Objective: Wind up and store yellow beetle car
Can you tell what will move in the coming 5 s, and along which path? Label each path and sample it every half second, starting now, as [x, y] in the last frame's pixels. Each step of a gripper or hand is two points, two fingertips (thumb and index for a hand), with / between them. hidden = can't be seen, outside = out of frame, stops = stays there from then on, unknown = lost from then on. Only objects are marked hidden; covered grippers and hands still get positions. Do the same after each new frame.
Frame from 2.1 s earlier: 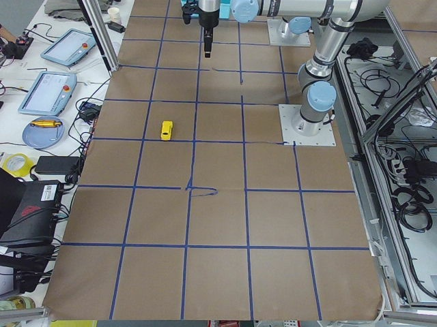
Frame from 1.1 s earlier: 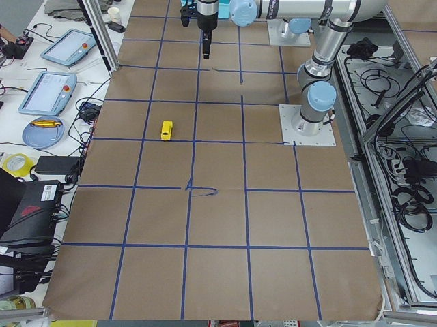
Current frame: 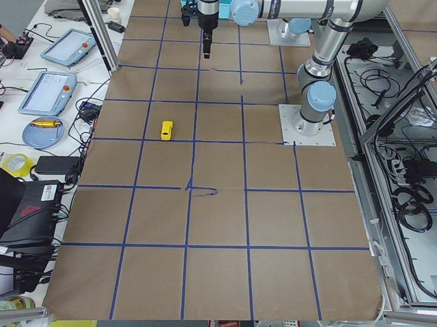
human hand: [13, 43]/[18, 42] [13, 43]/[18, 42] [13, 43]/[18, 42] [13, 43]/[18, 42] [13, 43]/[18, 42] [13, 43]/[18, 42] [13, 43]/[18, 42] [13, 43]/[18, 42] [13, 43]/[18, 42] [18, 37]/[23, 37] [23, 32]/[28, 32]
robot's left gripper: [207, 59]/[208, 45] [207, 59]/[208, 45] [207, 59]/[208, 45] [207, 59]/[208, 45] [207, 59]/[208, 45] [203, 64]/[210, 51] [194, 83]/[209, 73] [183, 101]/[201, 97] [167, 110]/[185, 111] [158, 117]/[176, 119] [159, 124]/[176, 126]

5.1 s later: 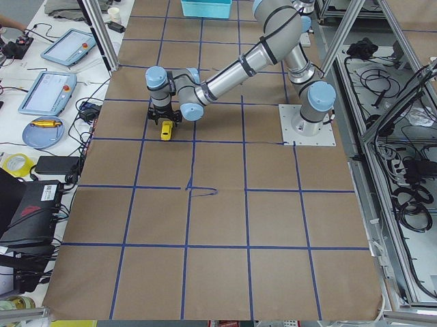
yellow beetle toy car: [167, 130] [167, 130] [167, 130] [167, 131] [167, 132] [167, 133] [167, 136] [167, 139] [166, 142] [166, 145] [166, 148]
human hand: [24, 31]/[29, 31] [16, 38]/[21, 38] [19, 36]/[24, 36] [17, 37]/[22, 37] [14, 39]/[19, 40] [11, 41]/[16, 42] [13, 37]/[17, 37] [14, 33]/[18, 31] [13, 32]/[17, 30] [11, 30]/[15, 30] [10, 30]/[13, 29]
robot's left gripper: [159, 125]/[176, 126] [160, 126]/[175, 127] [161, 129]/[175, 130] [164, 130]/[172, 130] [163, 130]/[172, 130] [164, 132]/[172, 132] [164, 133]/[172, 134] [164, 137]/[172, 138] [164, 141]/[172, 142] [164, 146]/[172, 147] [164, 148]/[172, 149]

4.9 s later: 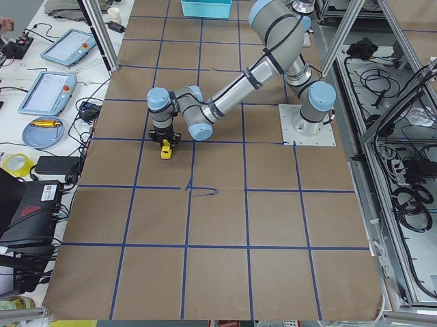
yellow beetle toy car: [166, 149] [167, 147] [169, 144] [176, 116] [184, 88] [190, 66] [192, 56] stops
human hand: [10, 29]/[13, 29] [11, 32]/[15, 30] [13, 35]/[18, 31] [13, 34]/[18, 30] [13, 33]/[18, 30] [14, 34]/[20, 31] [17, 36]/[24, 33] [15, 39]/[20, 38] [12, 42]/[17, 42] stops
robot's left gripper: [164, 148]/[172, 149] [164, 148]/[172, 149] [161, 148]/[175, 149] [158, 147]/[176, 149] [158, 146]/[176, 148] [158, 145]/[176, 146] [163, 125]/[182, 121] [177, 91]/[192, 81] [196, 61]/[203, 49] [204, 54]/[209, 42] [206, 54]/[209, 41]
robot's right gripper: outside outside outside outside outside outside outside outside [202, 13]/[198, 3] [197, 34]/[188, 25] [202, 45]/[190, 39]

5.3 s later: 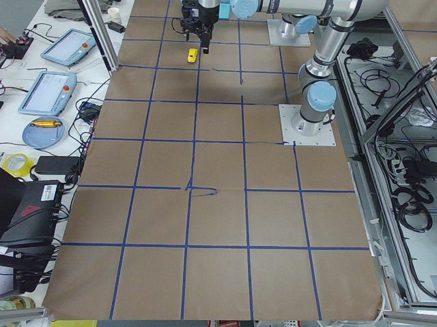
robot's right gripper: [200, 50]/[186, 45] [200, 54]/[186, 50] [200, 57]/[186, 53] [198, 58]/[189, 56] [192, 51]/[185, 49] [191, 26]/[184, 24] [192, 0]/outside outside outside [208, 3]/[202, 3] [210, 0]/outside

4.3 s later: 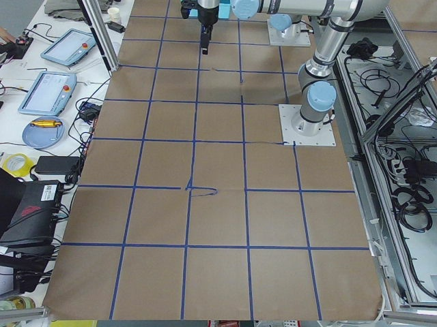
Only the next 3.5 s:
robot's right gripper: [208, 2]/[202, 1] [209, 3]/[201, 2] outside outside outside outside stops

